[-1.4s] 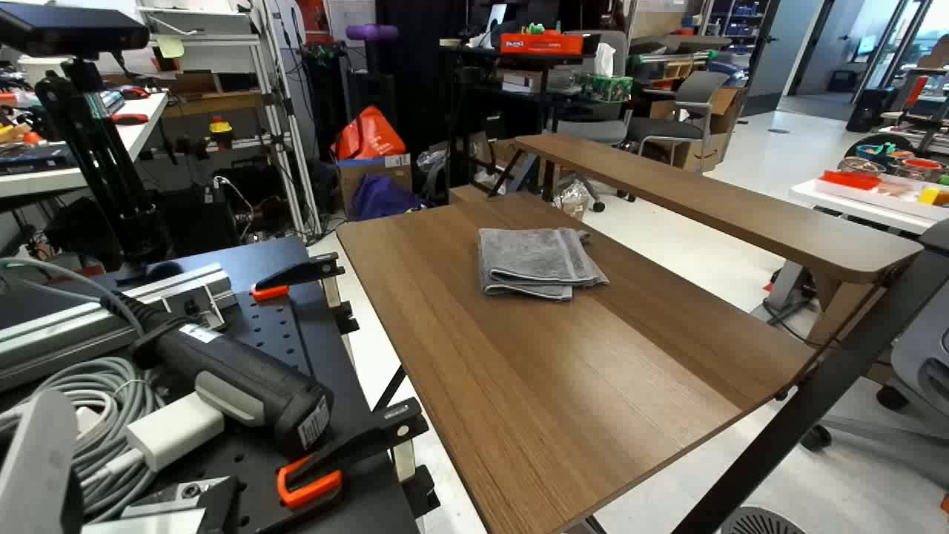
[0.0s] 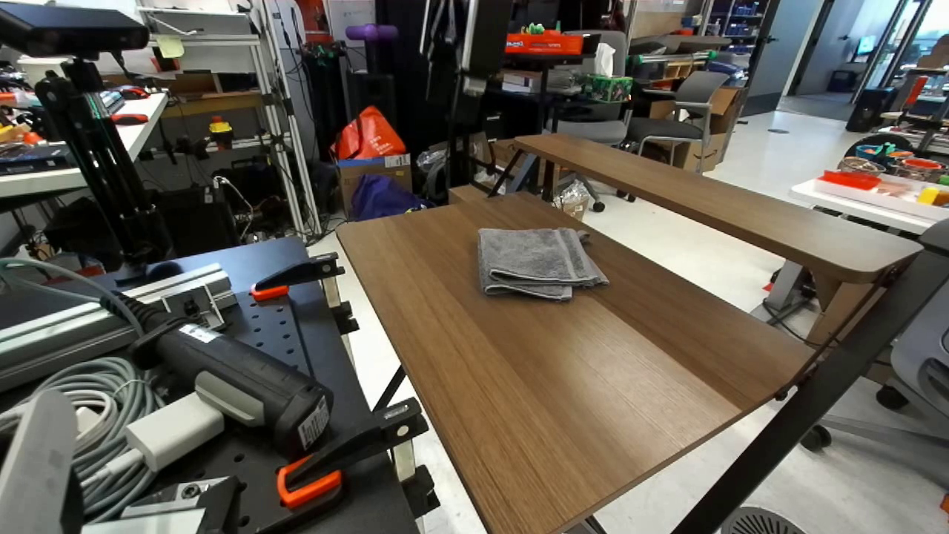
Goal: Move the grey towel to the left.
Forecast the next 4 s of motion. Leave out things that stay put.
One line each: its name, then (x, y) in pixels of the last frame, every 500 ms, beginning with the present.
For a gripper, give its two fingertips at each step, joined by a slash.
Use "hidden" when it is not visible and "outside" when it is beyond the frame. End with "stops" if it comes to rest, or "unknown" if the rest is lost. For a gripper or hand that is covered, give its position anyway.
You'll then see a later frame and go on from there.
grey folded towel: (537, 261) (537, 261) (537, 261) (537, 261) (530, 257) (496, 246) (445, 239) (416, 240) (409, 244)
gripper: (463, 118)/(438, 102) (522, 199)/(495, 178) (543, 234)/(518, 216) (555, 259)/(530, 240) (545, 269)/(520, 250) (513, 265)/(486, 249) (464, 254)/(432, 239) (434, 254)/(397, 240) (438, 245)/(399, 232)

